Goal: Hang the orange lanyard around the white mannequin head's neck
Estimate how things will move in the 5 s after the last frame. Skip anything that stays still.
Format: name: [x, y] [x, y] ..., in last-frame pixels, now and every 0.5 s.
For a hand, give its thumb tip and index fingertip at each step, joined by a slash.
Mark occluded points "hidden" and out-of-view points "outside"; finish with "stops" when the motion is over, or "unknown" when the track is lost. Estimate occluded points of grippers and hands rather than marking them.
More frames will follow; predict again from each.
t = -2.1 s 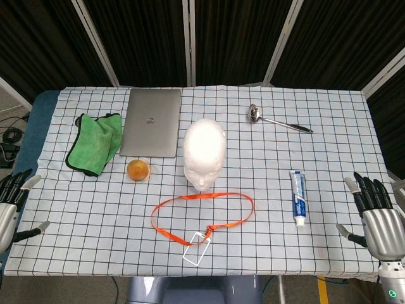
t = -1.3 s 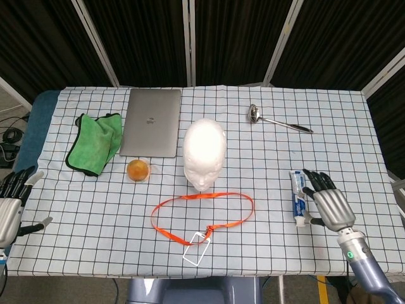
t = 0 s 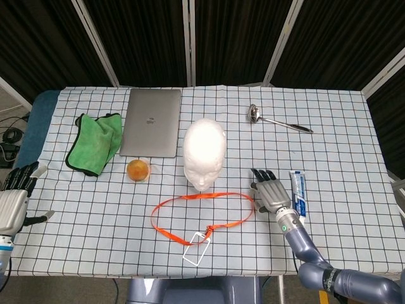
orange lanyard with badge holder: [201, 224] [201, 224] [201, 225] [201, 225] [202, 226] [202, 226] [202, 225] [202, 225] [202, 225] [200, 224] [198, 211]
left robot hand: [54, 212]/[47, 167] [53, 212]/[46, 167] [53, 212]/[46, 167] [61, 213]/[56, 168] [113, 203]/[120, 180] [151, 202]/[157, 190] [166, 205]/[171, 199] [170, 206]/[173, 202] [169, 205]/[171, 202] [164, 199]/[165, 197] [152, 182]/[154, 179]
right robot hand: [255, 201]/[252, 193] [249, 201]/[246, 193] [244, 202]/[242, 197] [245, 203]/[243, 199] [251, 204]/[249, 200] [250, 200]/[248, 196] [249, 199]/[248, 195] [249, 199]/[247, 195] [248, 199]/[246, 195] [244, 198]/[242, 194] [237, 188]/[235, 184]

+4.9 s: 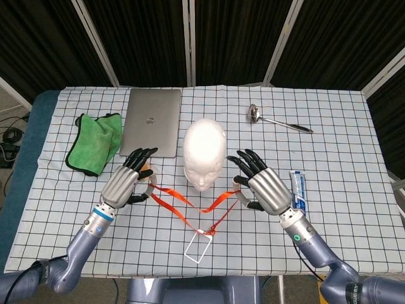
orange lanyard with badge holder: [197, 217] [201, 187] [204, 171] [207, 150] [211, 146] [217, 158] [219, 164] stops
left robot hand: [152, 187]/[154, 184] [153, 165]/[155, 161] [156, 143]/[158, 139] [156, 132]/[157, 119] [162, 134]/[159, 100] [163, 137]/[161, 95] [147, 141]/[144, 95] [108, 158]/[103, 110] [70, 184]/[62, 139] [67, 194]/[60, 150] [66, 194]/[59, 150]
right robot hand: [237, 193]/[235, 189] [234, 170]/[232, 166] [244, 142]/[244, 138] [256, 122]/[257, 111] [261, 121]/[265, 95] [264, 125]/[272, 85] [281, 131]/[286, 89] [300, 157]/[294, 126] [291, 198]/[274, 175] [254, 204]/[237, 185] [239, 204]/[222, 187]

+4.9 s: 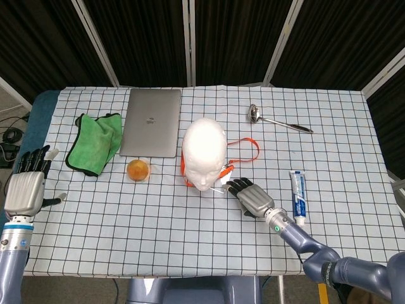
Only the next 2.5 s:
orange lanyard with badge holder: [219, 164] [218, 165] [215, 175] [212, 191] [212, 196] [212, 196]
right robot hand: [240, 204]/[223, 186] [234, 206]/[217, 189] [232, 227]/[212, 214] [235, 255]/[211, 244] [241, 262]/[213, 249] [278, 244]/[254, 230]

